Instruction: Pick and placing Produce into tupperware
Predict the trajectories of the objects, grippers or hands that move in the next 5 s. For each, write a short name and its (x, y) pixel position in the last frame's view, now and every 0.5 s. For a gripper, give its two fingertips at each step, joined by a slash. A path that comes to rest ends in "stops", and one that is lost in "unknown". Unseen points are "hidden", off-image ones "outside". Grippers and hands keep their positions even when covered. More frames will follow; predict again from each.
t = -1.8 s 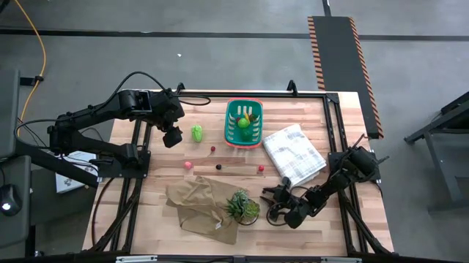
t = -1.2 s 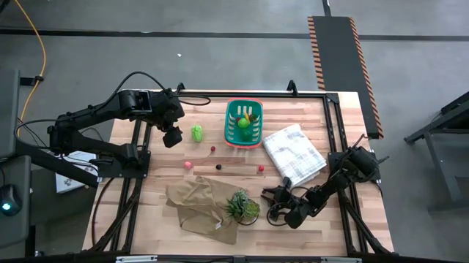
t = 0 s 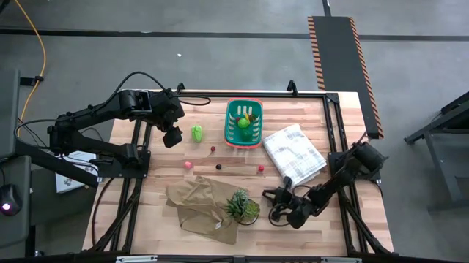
small dark berry: (264, 193) (267, 180) (268, 153) (261, 119) hidden hidden hidden hidden hidden hidden (233, 119)
robot's right gripper: (262, 194)/(263, 191) (265, 181)/(266, 179) (267, 153)/(268, 151) (261, 118)/(262, 116) (246, 104)/(247, 102) (240, 117)/(242, 115) (243, 124)/(244, 123) (243, 129)/(245, 127) (245, 127)/(246, 126) (244, 128)/(247, 125) (240, 119)/(243, 116)

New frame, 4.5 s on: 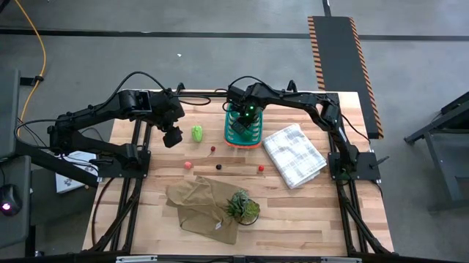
robot's right gripper: (244, 128)/(247, 125) (240, 119)/(243, 116) (246, 100)/(250, 97) (260, 111)/(264, 107) (275, 143)/(278, 140) (273, 166)/(275, 162) (271, 169)/(273, 167) (264, 171)/(266, 169) (269, 171)/(271, 170) (279, 181)/(281, 180) (279, 184)/(285, 178)

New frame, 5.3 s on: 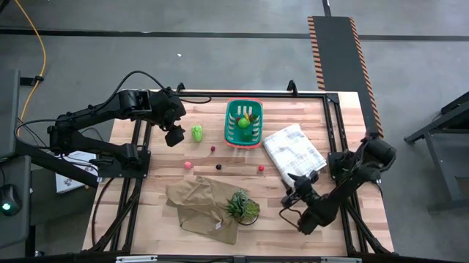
robot's right gripper: (282, 179)/(287, 174) (280, 178)/(284, 172) (271, 178)/(274, 172) (267, 177)/(269, 172) (263, 177)/(266, 171) (262, 178)/(266, 170) (262, 178)/(266, 170) (262, 179)/(266, 169) (261, 176)/(266, 166) (258, 176)/(264, 167) (258, 174)/(263, 165)

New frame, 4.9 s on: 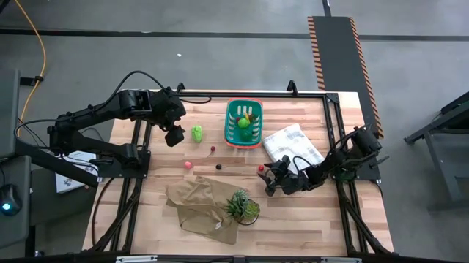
red raspberry: (261, 168) (261, 168) (261, 168) (261, 168) (261, 168) (261, 168) (260, 168) (259, 168) (256, 167) (257, 159) (266, 136)
robot's right gripper: (258, 174)/(263, 165) (258, 174)/(264, 165) (258, 173)/(263, 164) (258, 172)/(262, 165) (259, 172)/(262, 166) (257, 171)/(260, 165) (257, 171)/(260, 165) (257, 170)/(259, 166) (253, 170)/(255, 166) (252, 163)/(253, 159) (264, 139)/(266, 135)

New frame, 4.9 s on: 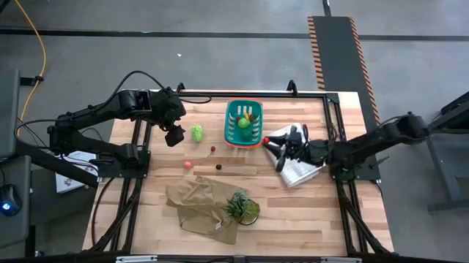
red raspberry: (266, 140) (264, 120) (257, 105) (246, 94) hidden hidden hidden hidden hidden (232, 133) (237, 136)
robot's right gripper: (262, 143)/(264, 139) (266, 121)/(268, 116) (251, 103)/(254, 99) (242, 107)/(244, 103) (243, 115)/(246, 112) (241, 121)/(244, 118) (240, 124)/(242, 121) (240, 128)/(241, 124) (240, 128)/(241, 124) (241, 129)/(242, 123) (237, 124)/(239, 119)

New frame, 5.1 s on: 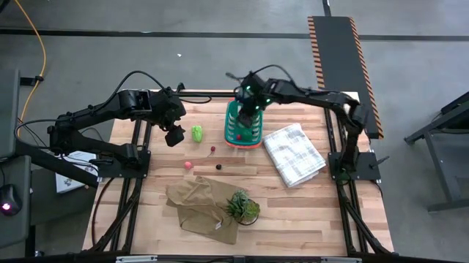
robot's left gripper: (180, 120)/(184, 131) (180, 120)/(184, 131) (180, 120)/(184, 131) (180, 120)/(184, 131) (184, 118)/(189, 128) (186, 140)/(188, 148) (187, 125)/(192, 134) (164, 140)/(170, 148) (160, 137)/(167, 142) (162, 158)/(171, 164) (159, 171)/(170, 175)
robot's right gripper: (237, 120)/(239, 115) (246, 103)/(248, 100) (267, 129)/(267, 126) (280, 156)/(278, 153) (282, 150)/(280, 148) (282, 139)/(281, 137) (282, 141)/(281, 139) (282, 144)/(281, 142) (280, 151)/(278, 148) (278, 148)/(277, 146) (276, 142)/(275, 140)

